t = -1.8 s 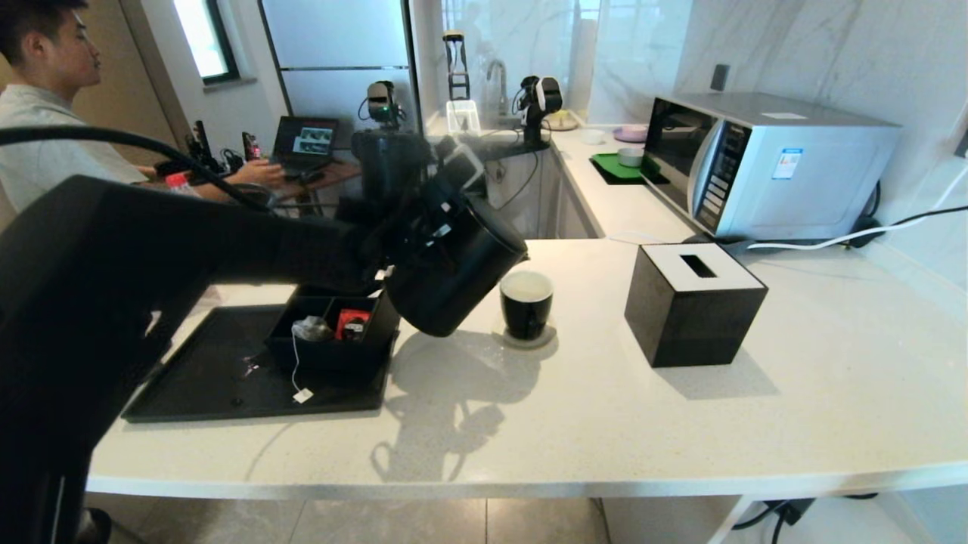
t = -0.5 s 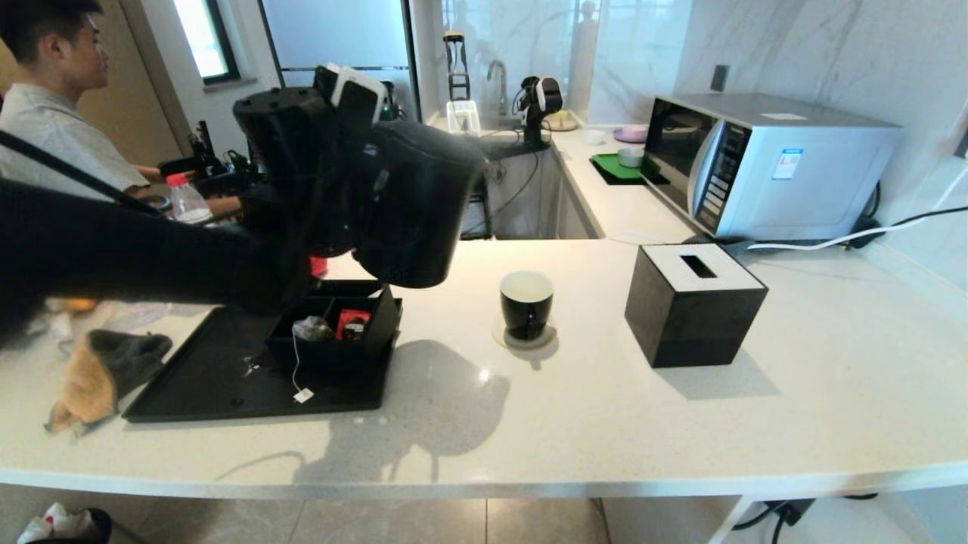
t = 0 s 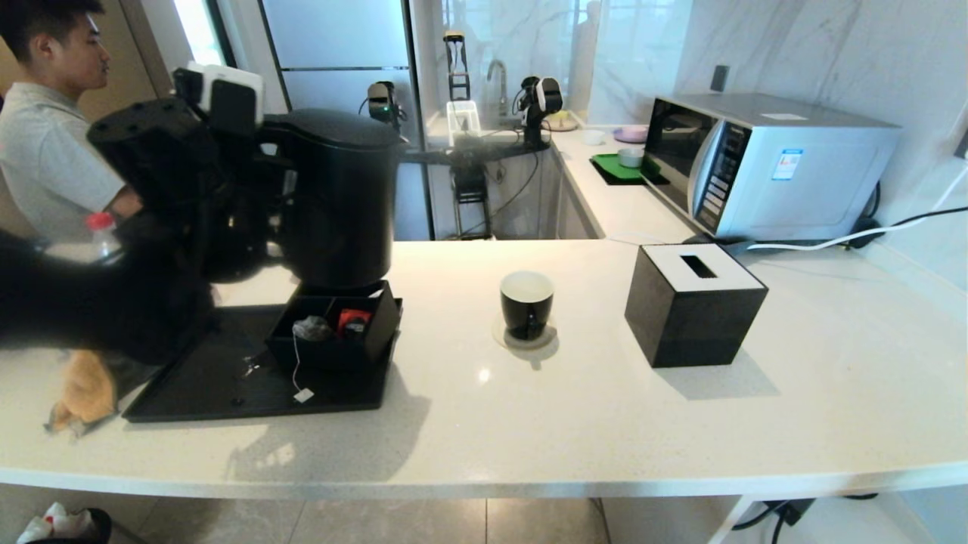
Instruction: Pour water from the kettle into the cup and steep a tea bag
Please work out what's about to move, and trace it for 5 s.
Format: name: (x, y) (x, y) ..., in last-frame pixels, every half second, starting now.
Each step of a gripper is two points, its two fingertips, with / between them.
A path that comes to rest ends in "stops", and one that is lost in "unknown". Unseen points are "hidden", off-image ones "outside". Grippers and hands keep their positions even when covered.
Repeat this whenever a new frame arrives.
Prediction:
black kettle: (330, 198) (219, 212) (134, 231) (117, 273) (129, 294) (170, 306) (199, 308) (206, 308) stops
robot's left gripper: (219, 135)/(243, 138) (79, 164)/(109, 163) outside/(4, 195) outside outside/(9, 283) (45, 296)/(69, 289) (92, 300)/(113, 294) (113, 304)/(133, 298) (109, 308)/(138, 300) (90, 319)/(155, 300) (82, 327)/(162, 304)

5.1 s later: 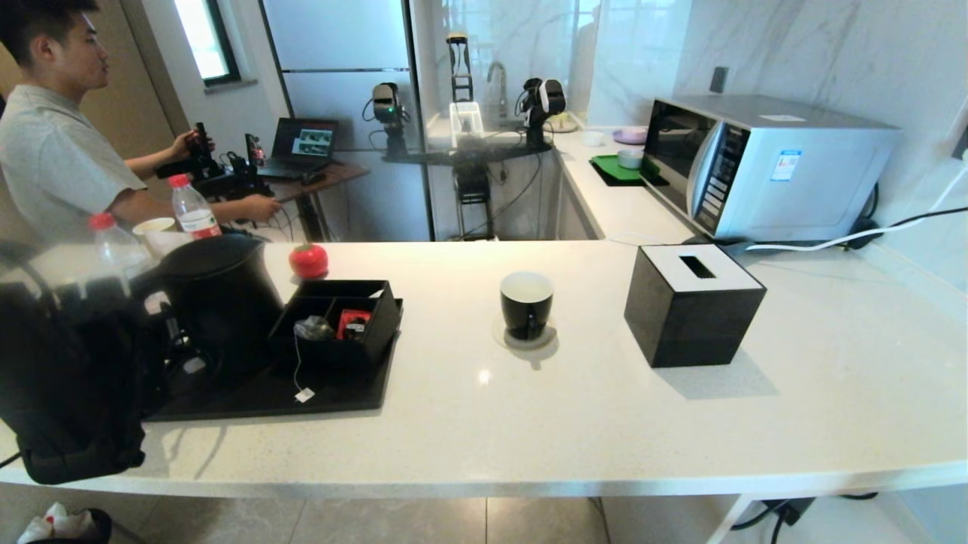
robot's left gripper: (81, 328)/(162, 305) (69, 349)/(160, 322) (55, 375)/(158, 345) (63, 399)/(124, 381) (84, 369)/(87, 368) (114, 315)/(117, 315) (151, 307)/(154, 307) (164, 309)/(167, 309) (155, 348)/(185, 351) (171, 337)/(244, 341) (224, 328)/(300, 329)

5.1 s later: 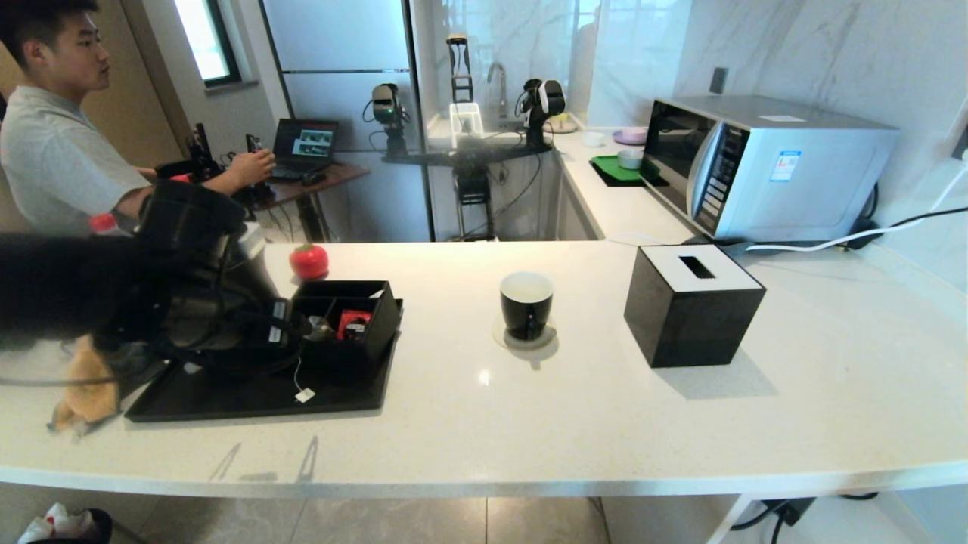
robot's left gripper: (231, 326)/(307, 326) (273, 316)/(342, 313) (280, 323)/(349, 322) (280, 326)/(349, 325) (273, 328)/(342, 325) (274, 327)/(342, 324) (274, 327)/(342, 324) (274, 329)/(343, 326) (292, 326)/(329, 325) (310, 326)/(312, 326) (306, 321)/(308, 321)

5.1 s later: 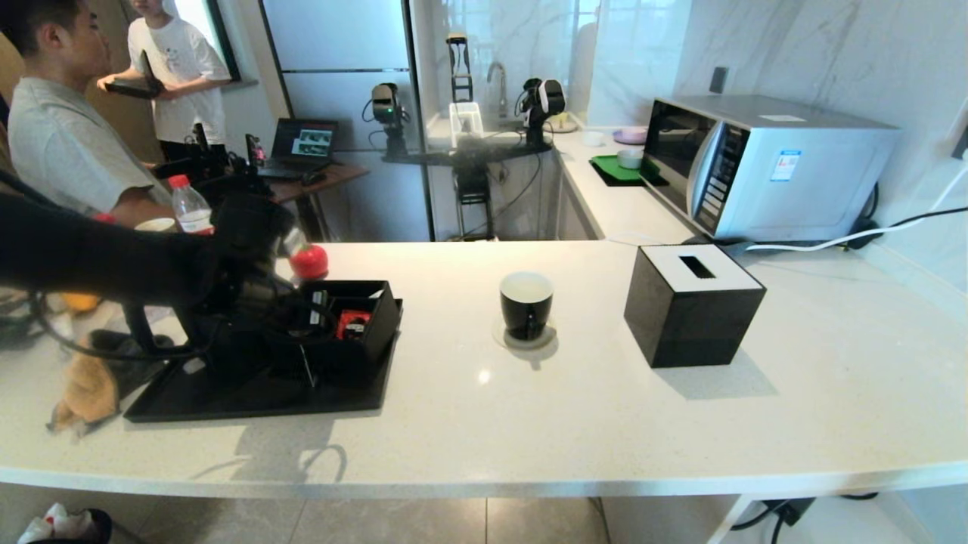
tea bag: hidden (296, 284) (270, 277) (280, 277) (303, 286) (339, 303) (370, 290) (400, 276) (428, 262) (442, 259) (454, 253)
robot's left gripper: (304, 317)/(305, 317) (290, 299)/(291, 299) (258, 289)/(260, 289) (271, 275)/(273, 275) (299, 290)/(302, 290) (334, 305)/(336, 306) (367, 314)/(369, 315) (398, 305)/(400, 306) (425, 262)/(427, 263) (438, 264)/(440, 265) (448, 253)/(450, 254)
robot's right gripper: outside outside outside outside outside outside outside outside outside outside (896, 361)/(897, 359)

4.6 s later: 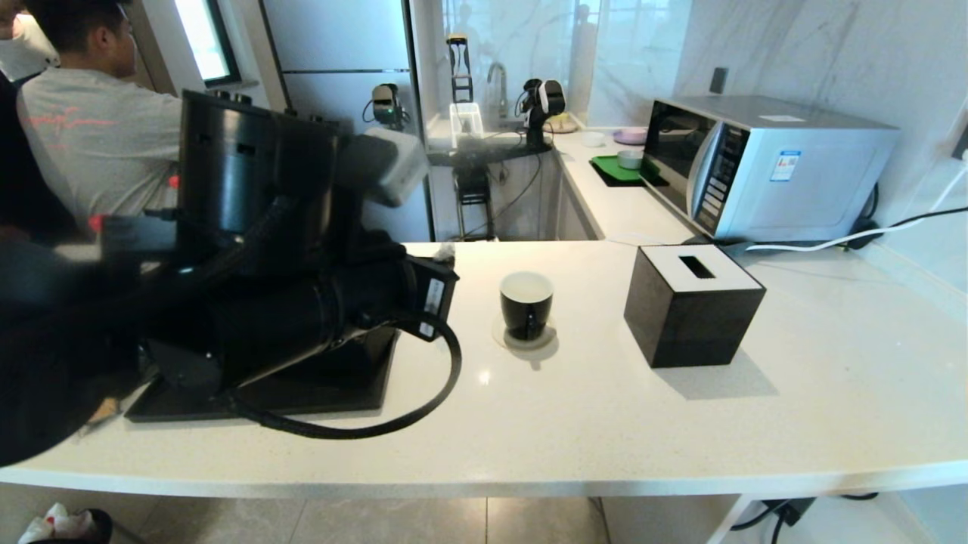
tea bag: (445, 258) (457, 252) (469, 245) (479, 236) (485, 224) (493, 211) (502, 198) (516, 192) (535, 196) (545, 196) (546, 192)
robot's left gripper: (439, 261)/(442, 262) (451, 252)/(453, 253) (467, 245)/(469, 246) (474, 245)/(476, 246) (482, 225)/(484, 225) (489, 210)/(491, 210) (496, 207)/(498, 207) (514, 196)/(517, 197) (536, 202)/(539, 202) (543, 204)/(545, 204) (542, 196)/(545, 197)
robot's right gripper: outside (875, 358)/(876, 356) (768, 354)/(775, 340) (669, 366)/(693, 310) (588, 363)/(620, 296) (524, 327)/(565, 270) (484, 321)/(529, 268) (465, 309)/(511, 261) (463, 308)/(510, 263) (472, 299)/(504, 269) (489, 282)/(490, 281)

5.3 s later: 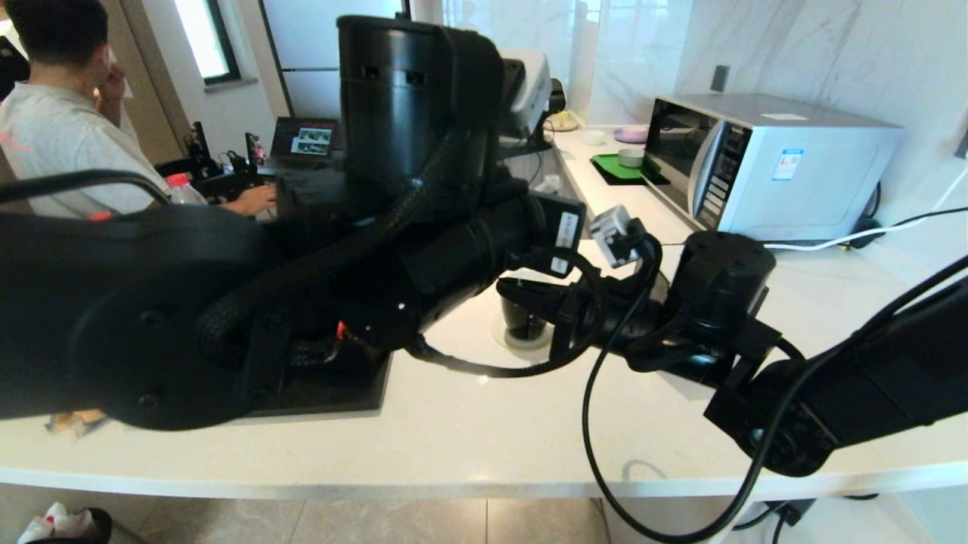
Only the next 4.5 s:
tea bag: (546, 190) (542, 199) (528, 222) (526, 231) (529, 240) (532, 249) (535, 257) (538, 266) (535, 290) (531, 298)
robot's left gripper: (543, 196)/(545, 197) (538, 204)/(541, 205) (525, 227)/(527, 228) (522, 234)/(524, 235) (498, 231)/(546, 242) (475, 245)/(554, 267) (467, 244)/(558, 270) (463, 243)/(557, 269) (456, 257)/(551, 287) (436, 273)/(528, 305)
robot's right gripper: (490, 280)/(491, 279) (503, 251)/(504, 251) (520, 241)/(521, 241) stops

